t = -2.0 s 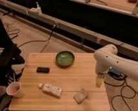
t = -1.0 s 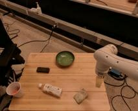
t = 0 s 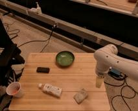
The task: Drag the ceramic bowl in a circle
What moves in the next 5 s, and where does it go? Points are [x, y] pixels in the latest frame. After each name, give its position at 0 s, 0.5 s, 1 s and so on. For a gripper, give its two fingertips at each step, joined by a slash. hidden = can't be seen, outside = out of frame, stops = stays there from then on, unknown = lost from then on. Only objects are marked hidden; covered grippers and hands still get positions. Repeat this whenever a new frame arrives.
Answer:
green ceramic bowl: [65, 59] [65, 59] [65, 59] [65, 59] [65, 59] [65, 59] [65, 59] [65, 59] [67, 59] [69, 59] [75, 61]
robot's right gripper: [98, 87]/[101, 73] [95, 85]/[98, 72] [80, 77]/[82, 64] [77, 75]/[78, 62] [77, 71]/[78, 58] [70, 71]/[71, 59] [63, 70]/[64, 59] [64, 72]/[65, 65] [66, 67]/[66, 66] [70, 65]/[70, 64] [75, 66]/[75, 65]

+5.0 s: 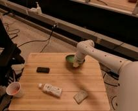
green ceramic bowl: [75, 61] [69, 59] [66, 63] [70, 64] [70, 62] [65, 62] [63, 66] [65, 66] [62, 66] [60, 65] [60, 63]
robot's right gripper: [75, 66]/[75, 65] [67, 64]/[67, 63] [63, 66]/[63, 65] [71, 71]/[72, 70] [70, 65]/[70, 65] [61, 64]/[61, 64] [64, 70]/[64, 69] [70, 68]/[70, 68] [62, 64]/[62, 63] [60, 70]/[59, 69] [71, 70]/[71, 70]

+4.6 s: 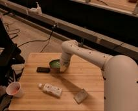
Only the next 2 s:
green ceramic bowl: [59, 65] [60, 62] [61, 59] [58, 62] [68, 61]
robot's right gripper: [62, 71]/[62, 70] [71, 69]/[71, 69] [62, 64]/[62, 64] [61, 67]/[60, 66] [71, 68]/[71, 67]

